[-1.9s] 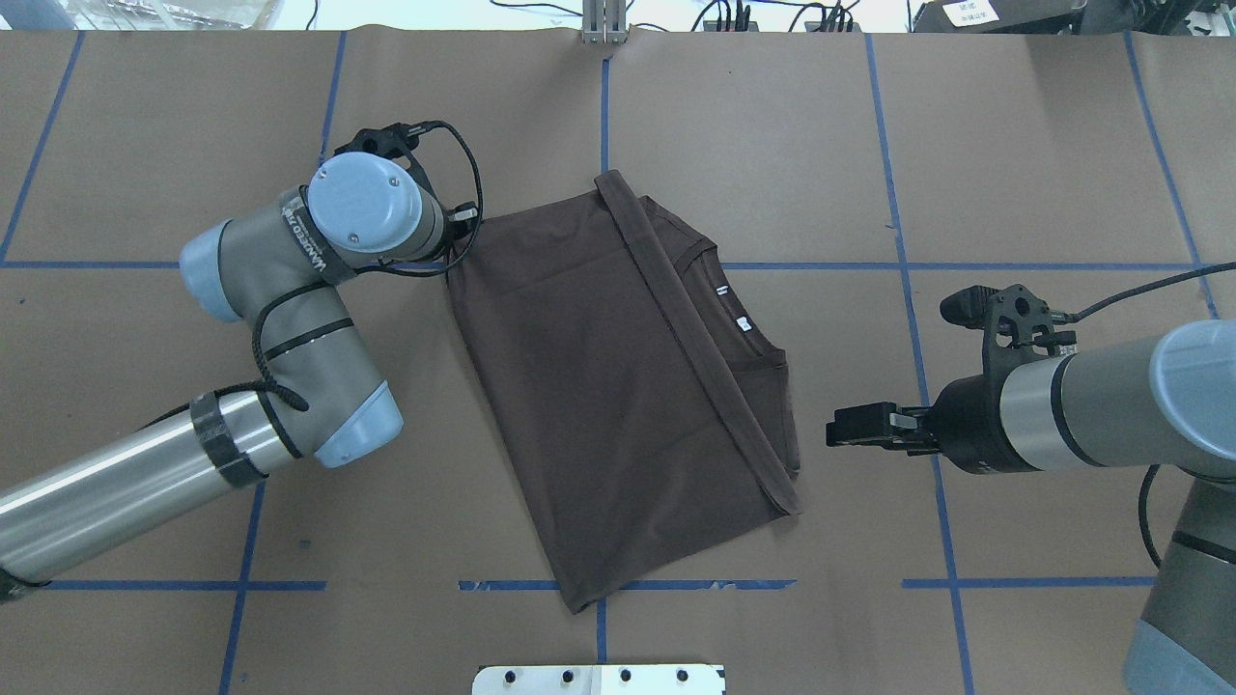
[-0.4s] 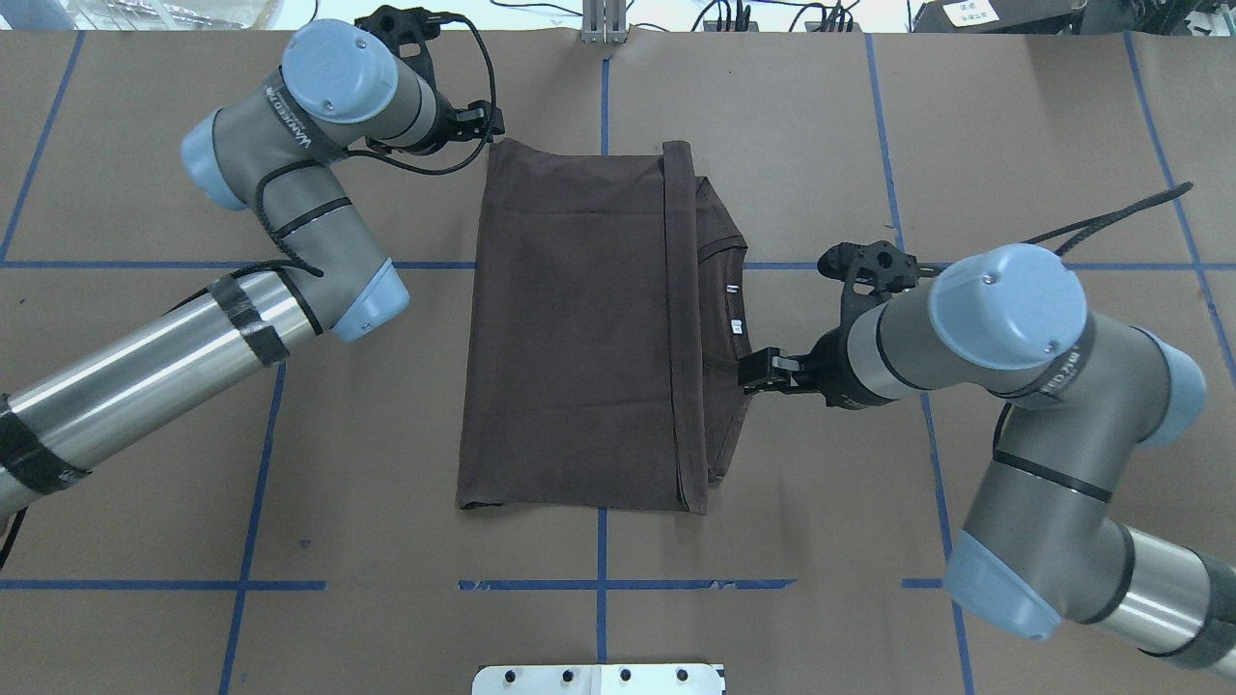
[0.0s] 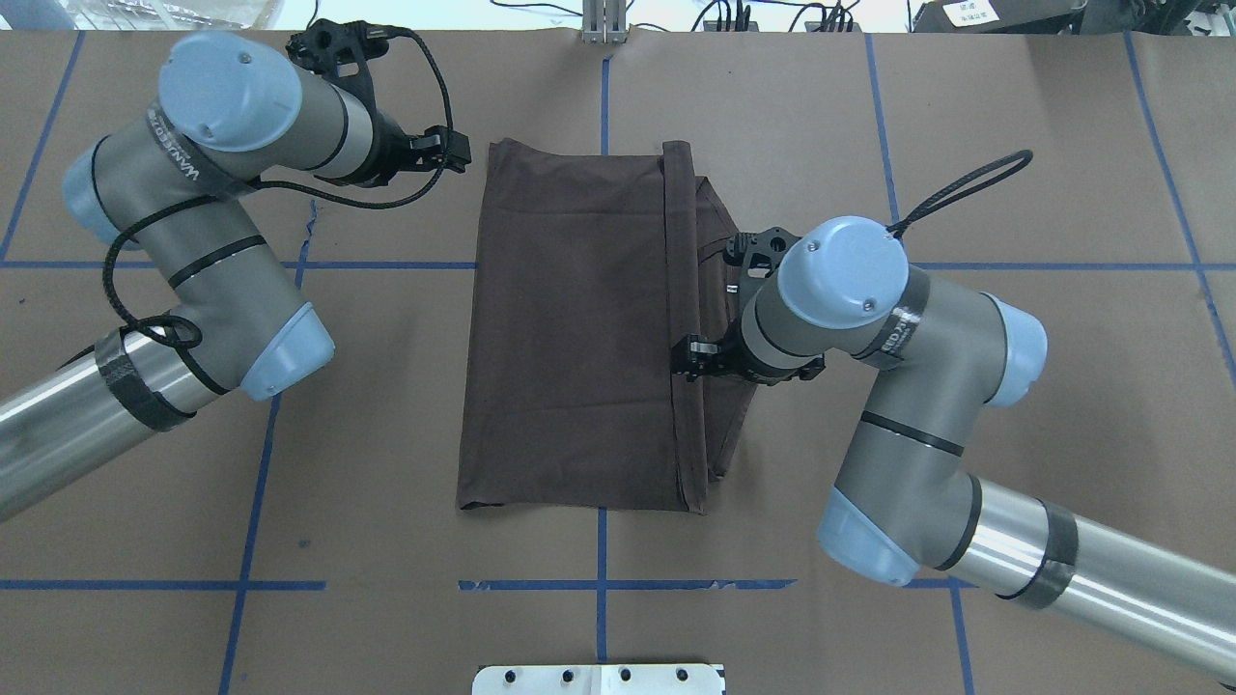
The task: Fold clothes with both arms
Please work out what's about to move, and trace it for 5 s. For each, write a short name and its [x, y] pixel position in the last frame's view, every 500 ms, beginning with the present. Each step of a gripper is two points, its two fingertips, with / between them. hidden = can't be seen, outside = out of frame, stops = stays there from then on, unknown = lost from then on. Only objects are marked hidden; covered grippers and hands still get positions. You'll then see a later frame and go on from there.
robot's right gripper: [693, 376]/[766, 380] [657, 428]/[732, 426] [660, 472]/[735, 467] [673, 488]/[746, 482] [686, 489]/[759, 483] [701, 477]/[775, 472] [757, 475]/[831, 468] [760, 409]/[836, 403] [702, 336]/[773, 329] [690, 317]/[757, 310] [707, 306]/[774, 299]

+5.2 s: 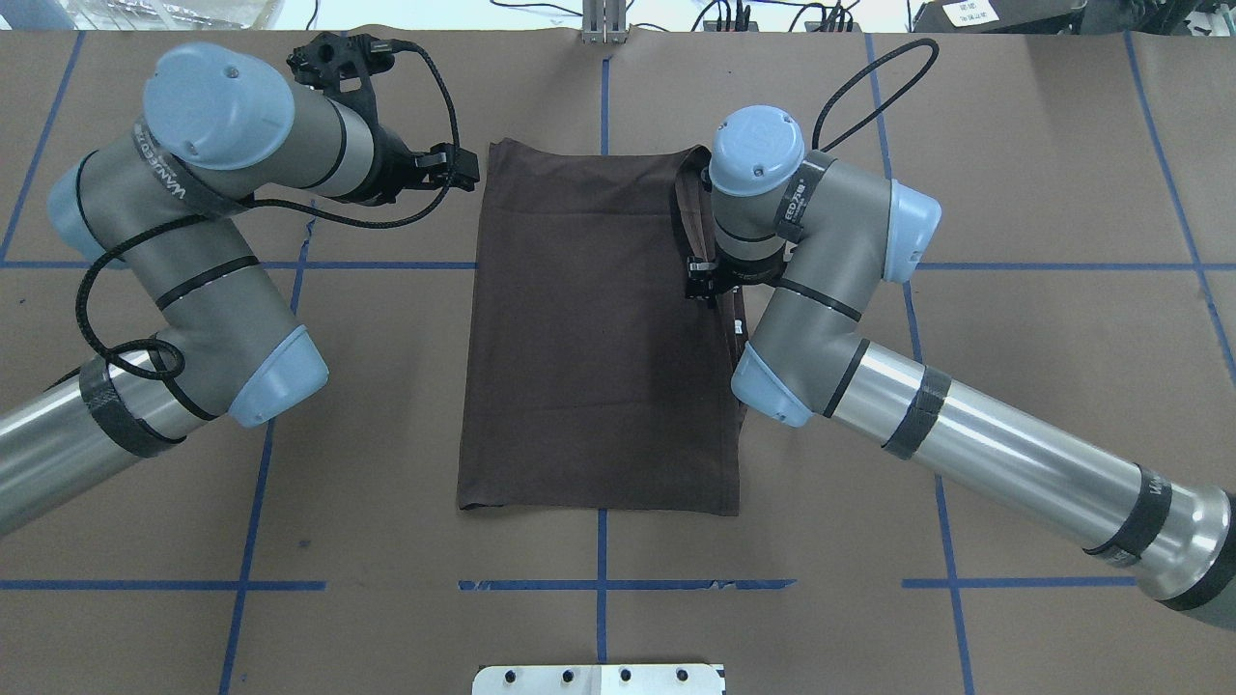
robot's left gripper: [397, 192]/[469, 182] [402, 197]/[475, 186] [427, 310]/[497, 286] [442, 471]/[506, 434] [451, 512]/[512, 475] [449, 509]/[507, 474] [447, 508]/[503, 475] [452, 505]/[499, 477] [474, 492]/[483, 487] [479, 473]/[481, 472] [479, 466]/[481, 465]
robot's right gripper: [719, 303]/[786, 295] [740, 278]/[808, 271] [716, 283]/[788, 279] [683, 337]/[761, 342] [675, 348]/[753, 353] [675, 348]/[753, 353] [676, 348]/[754, 353] [676, 347]/[754, 353] [677, 347]/[755, 352] [674, 350]/[752, 362] [644, 416]/[718, 451]

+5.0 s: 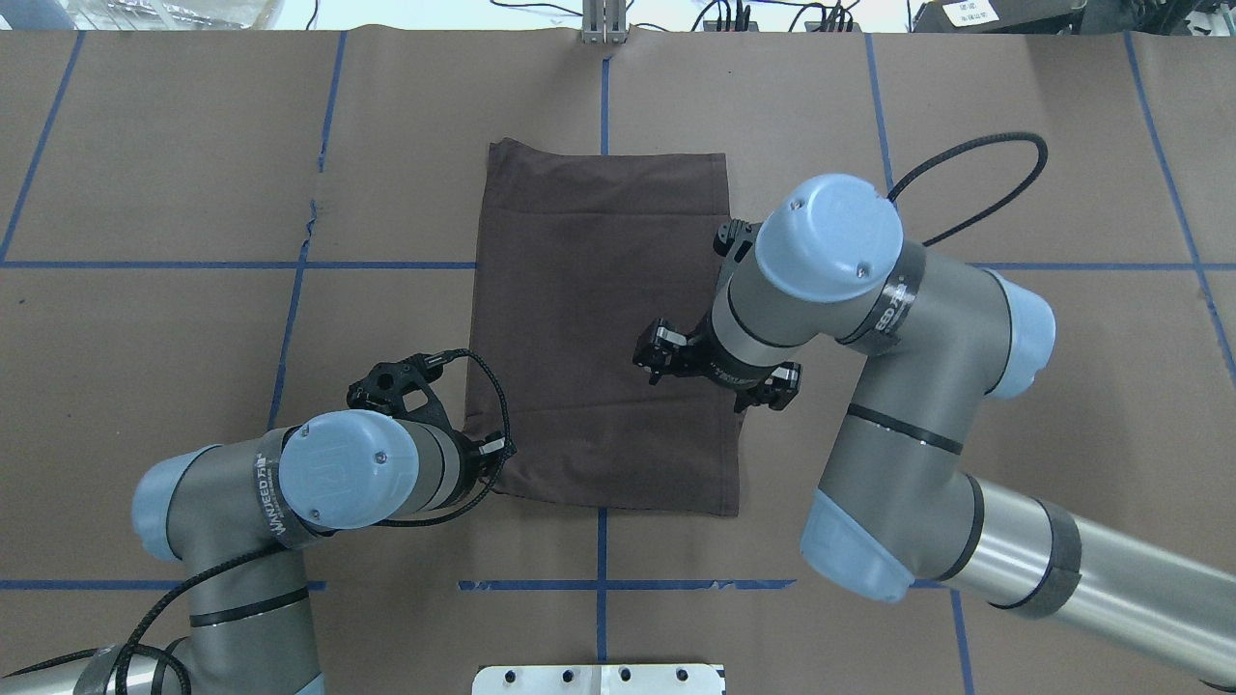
dark brown T-shirt: [606, 330] [606, 330] [606, 330] [606, 330] [606, 330] [606, 329] [609, 327] [610, 328] [601, 356] [585, 403] [582, 407]
robot's left gripper: [479, 466]/[481, 465] [478, 465]/[480, 464] [477, 463]/[479, 462] [478, 461]/[480, 460] [477, 459]/[480, 458] [476, 454]/[478, 453] [475, 450]/[477, 449] [475, 451]/[478, 450] [471, 529]/[473, 528] [454, 618]/[457, 617] [463, 485]/[466, 484]
robot's right gripper: [644, 418]/[717, 453] [648, 467]/[715, 508] [668, 460]/[732, 500] [682, 447]/[746, 485] [689, 444]/[749, 480] [688, 447]/[737, 475] [697, 451]/[706, 456] [694, 443]/[697, 444] [698, 467]/[701, 469] [696, 501]/[699, 502] [688, 402]/[691, 404]

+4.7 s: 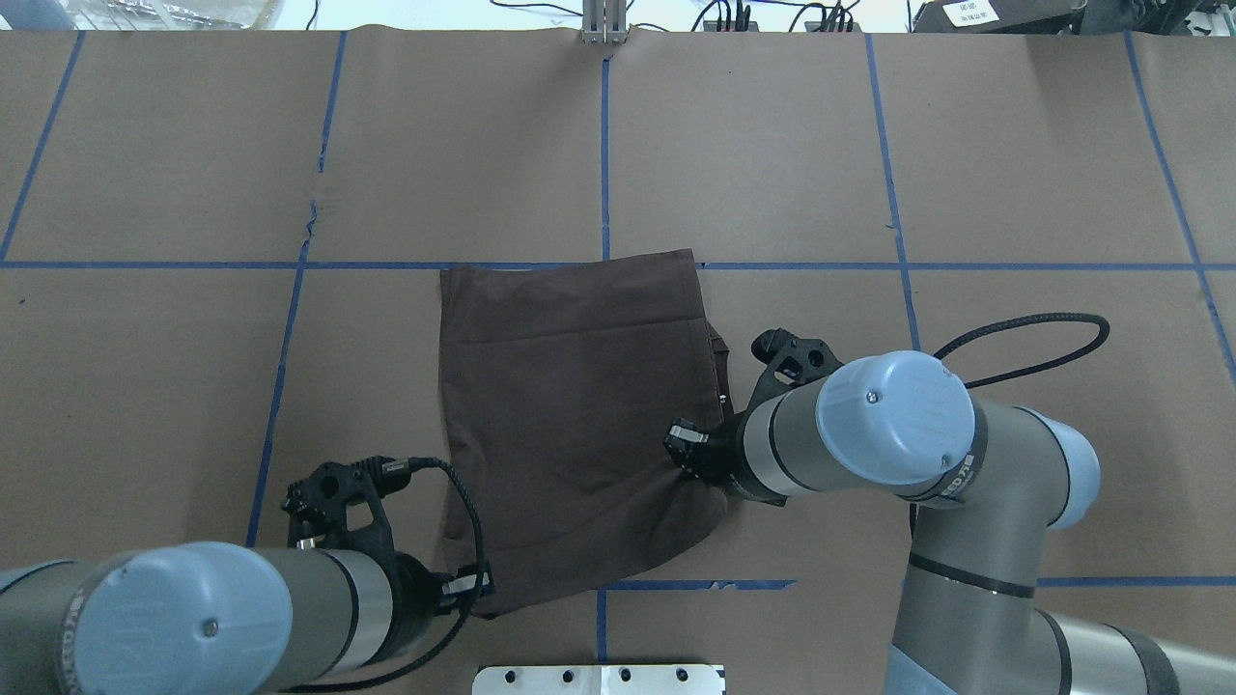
dark brown T-shirt: [577, 425] [586, 393] [594, 361] [594, 343] [590, 332] [587, 322] stops
robot's left gripper: [463, 589]/[466, 589] [466, 397]/[468, 396] [468, 319]/[470, 318] [460, 225]/[463, 223] [394, 159]/[450, 146] [355, 158]/[422, 145] [316, 160]/[385, 150] stops
robot's right gripper: [689, 471]/[692, 473] [678, 351]/[681, 353] [663, 303]/[666, 305] [655, 241]/[667, 249] [686, 156]/[736, 186] [651, 167]/[714, 199] [583, 237]/[651, 253] [575, 272]/[644, 274] [589, 283]/[655, 278] [604, 290]/[669, 281] [621, 285]/[685, 274]

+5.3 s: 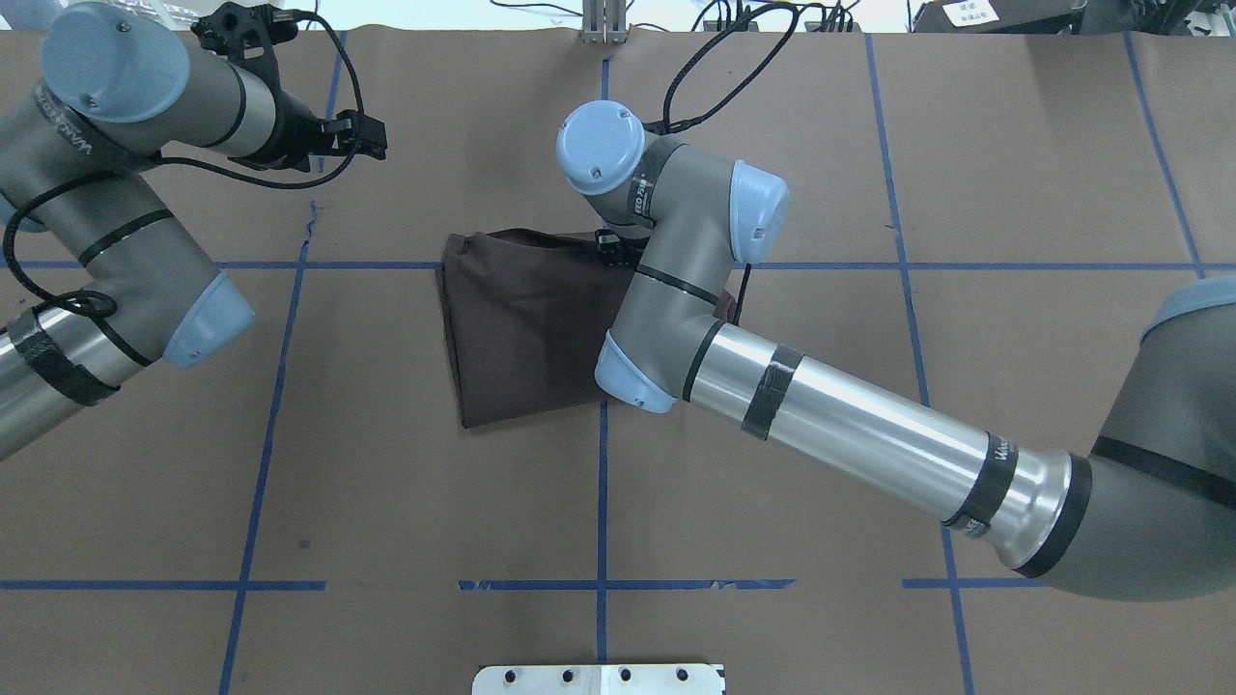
robot's left gripper: [311, 162]/[380, 152] [313, 161]/[383, 151] [210, 129]/[283, 126] outside outside outside outside outside stops
robot's right gripper: [641, 264]/[705, 252] [693, 213]/[757, 196] [806, 123]/[877, 107] [1082, 75]/[1158, 67] outside outside outside outside outside outside outside

